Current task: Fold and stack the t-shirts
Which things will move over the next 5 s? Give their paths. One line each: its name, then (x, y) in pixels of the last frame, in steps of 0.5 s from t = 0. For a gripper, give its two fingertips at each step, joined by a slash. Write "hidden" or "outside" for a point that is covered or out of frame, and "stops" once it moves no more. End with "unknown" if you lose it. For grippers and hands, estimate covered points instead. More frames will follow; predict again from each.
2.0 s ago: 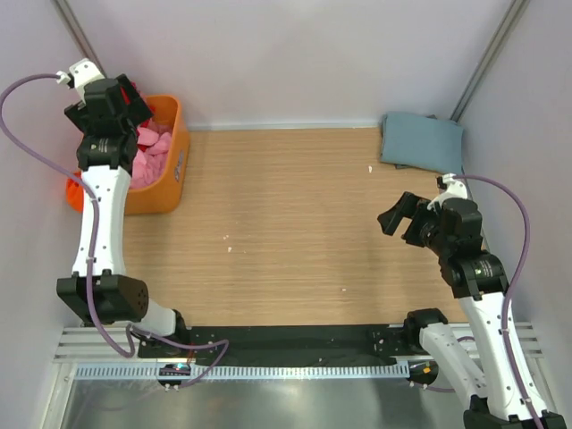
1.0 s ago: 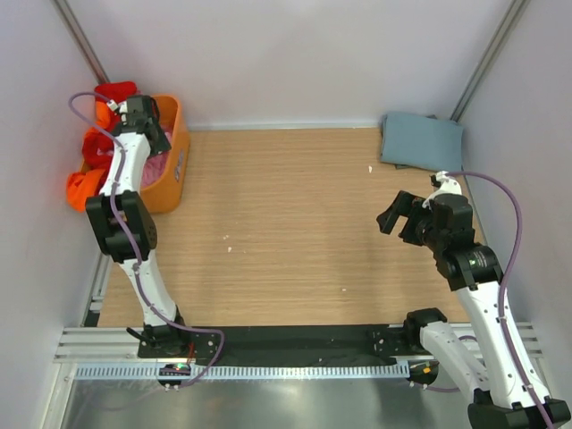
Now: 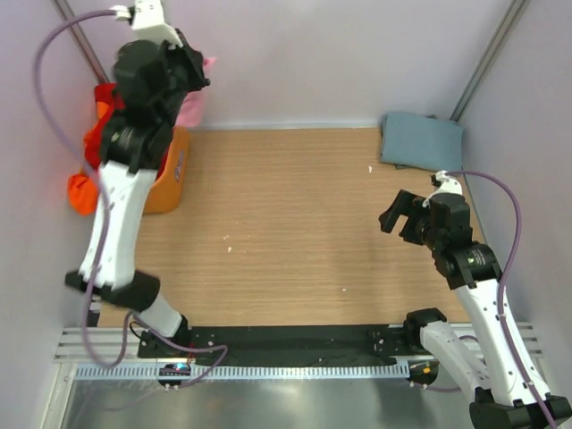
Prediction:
pink t-shirt: (177, 105) (265, 267) (330, 338) (331, 340) (331, 340) (329, 336) (317, 317) (317, 318) (318, 317) (318, 316) (319, 309)
robot's left gripper: (194, 51)/(194, 51) (201, 89)/(233, 82) (213, 219)/(241, 209) (256, 266)/(283, 269) (240, 252)/(268, 251) (238, 257)/(265, 255) (289, 268)/(312, 272) (326, 270)/(351, 275) (308, 263)/(332, 266) (316, 258)/(331, 260) (320, 251)/(320, 252)
robot's right gripper: (381, 217)/(413, 226) (397, 214)/(430, 227) (390, 217)/(422, 231) (348, 269)/(376, 275) (318, 303)/(336, 301) (336, 306)/(336, 306) (400, 204)/(400, 204) (416, 213)/(417, 213) (413, 218)/(413, 219) (410, 222)/(411, 223) (408, 229)/(408, 229)

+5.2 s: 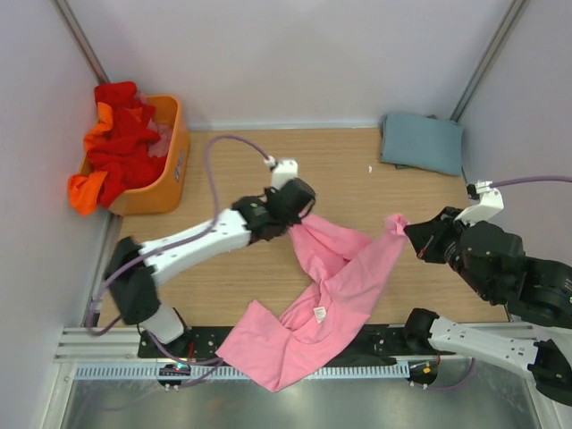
pink t-shirt: (320, 305) (297, 253) (302, 220) (310, 232) (304, 224) (304, 213) (304, 213) (303, 213) (297, 208) stops
robot's left gripper: (289, 211)/(289, 211) (182, 159)/(182, 159) (99, 160)/(99, 160) (185, 137)/(185, 137) (188, 110)/(205, 109) (199, 130)/(231, 125) (212, 213)/(239, 205) (213, 239)/(239, 229) (207, 253)/(231, 239) (205, 220)/(233, 208) (185, 226)/(217, 217)
robot's right gripper: (405, 226)/(405, 226) (441, 176)/(442, 176) (537, 169)/(538, 169) (438, 105)/(439, 104) (373, 72)/(404, 68) (350, 104)/(382, 105) (337, 155)/(364, 160) (302, 169)/(327, 171) (273, 160)/(296, 160) (277, 152)/(302, 150) (354, 215)/(386, 227)

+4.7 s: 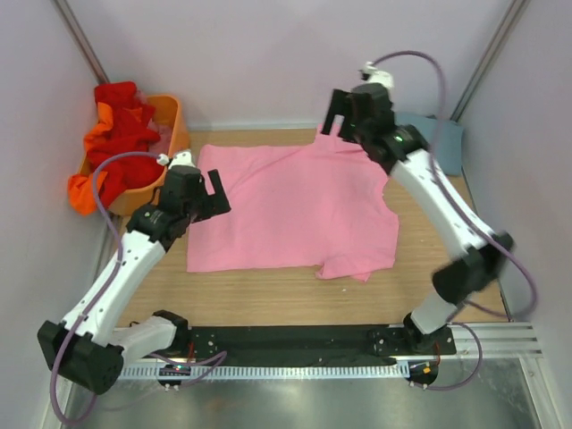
pink t-shirt: (295, 206) (295, 206) (295, 206) (295, 206) (295, 206) (296, 206) (299, 211) (299, 213) (299, 213) (303, 220) (305, 223)
robot's left gripper: (194, 210)/(226, 201) (180, 241)/(212, 232) (180, 241)/(211, 232) (180, 241)/(211, 232) (181, 241)/(212, 232) (180, 241)/(212, 232) (180, 241)/(211, 232) (201, 247)/(228, 236) (212, 254)/(237, 243) (206, 264)/(231, 251) (199, 253)/(226, 240)
robot's right gripper: (325, 125)/(358, 131) (367, 277)/(391, 287) (364, 284)/(380, 292) (360, 277)/(374, 283) (369, 279)/(370, 279) (392, 254)/(392, 254) (385, 257)/(412, 275) (338, 216)/(362, 225) (335, 222)/(356, 231) (341, 234)/(362, 245) (340, 209)/(368, 218)

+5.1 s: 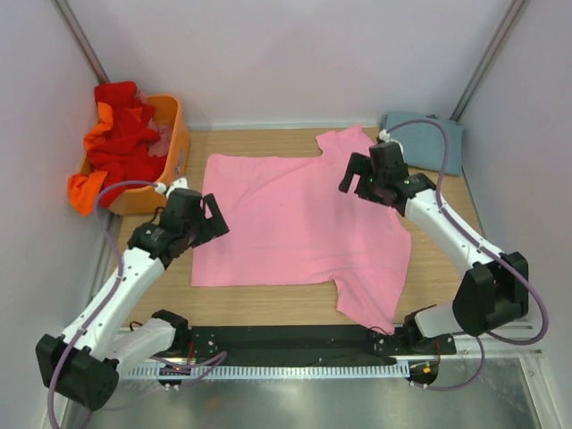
robot's left gripper: (196, 238)/(225, 226) (184, 237)/(217, 232) (214, 195)/(242, 185) (225, 161)/(247, 150) (218, 158)/(239, 145) (211, 133)/(239, 119) (181, 244)/(213, 234) (188, 258)/(218, 249) (190, 259)/(220, 250) (190, 259)/(220, 250) (189, 271)/(217, 258)
robot's right gripper: (342, 186)/(370, 196) (329, 145)/(354, 153) (337, 152)/(360, 158) (333, 144)/(355, 150) (326, 134)/(348, 142) (351, 109)/(380, 122) (352, 288)/(382, 294) (365, 285)/(381, 290) (361, 298)/(377, 303) (368, 300)/(368, 300) (359, 283)/(360, 284)

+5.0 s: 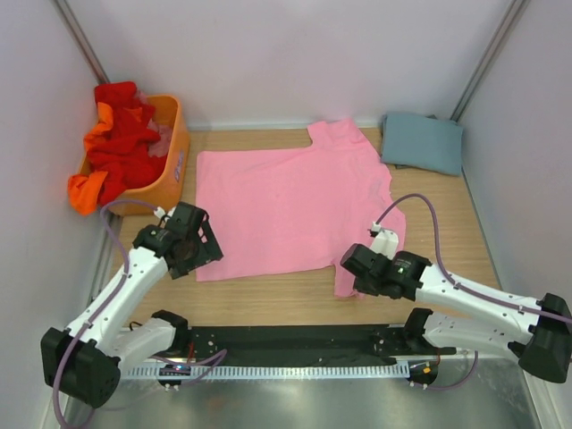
pink t-shirt: (302, 213) (302, 212) (302, 211) (302, 210) (302, 208) (301, 203) (299, 197) (298, 194) stops
robot's left gripper: (189, 271)/(217, 258) (193, 279)/(207, 270) (196, 279)/(203, 274) (201, 276)/(201, 276) (202, 259)/(202, 259) (195, 252)/(195, 252) (194, 231)/(194, 231) (193, 229)/(194, 229) (193, 226)/(193, 226) (190, 212)/(200, 208) (182, 215)/(205, 206)
robot's right gripper: (359, 283)/(360, 284) (365, 283)/(366, 283) (368, 279)/(369, 279) (371, 280)/(372, 280) (373, 263)/(374, 263) (376, 258)/(377, 258) (376, 220)/(377, 220) (372, 206)/(373, 206) (366, 188)/(367, 188) (356, 183)/(375, 181) (360, 188)/(391, 192)

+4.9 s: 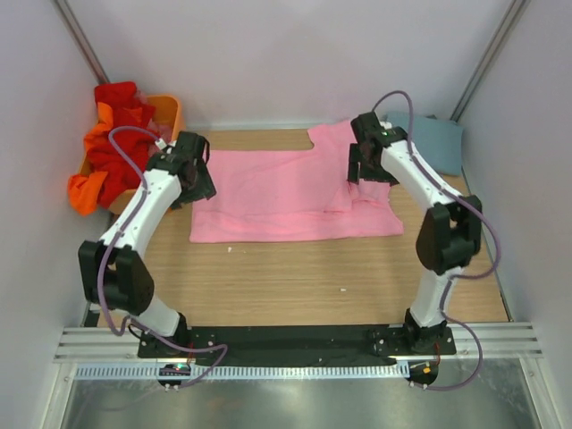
pink t-shirt: (298, 190) (298, 190) (298, 190) (298, 190) (300, 194) (304, 214) (305, 222) stops
robot's left gripper: (182, 207)/(206, 198) (188, 248)/(211, 235) (182, 246)/(203, 231) (193, 239)/(194, 238) (190, 236)/(190, 236) (187, 258)/(191, 255) (171, 237)/(200, 219) (181, 246)/(212, 235) stops
robot's right gripper: (360, 183)/(391, 184) (371, 227)/(397, 241) (377, 225)/(398, 242) (386, 229)/(392, 235) (397, 238)/(397, 239) (407, 247)/(409, 249) (400, 221)/(420, 242) (361, 239)/(373, 246) (359, 240)/(369, 245) (357, 235)/(365, 239) (358, 235)/(358, 236)

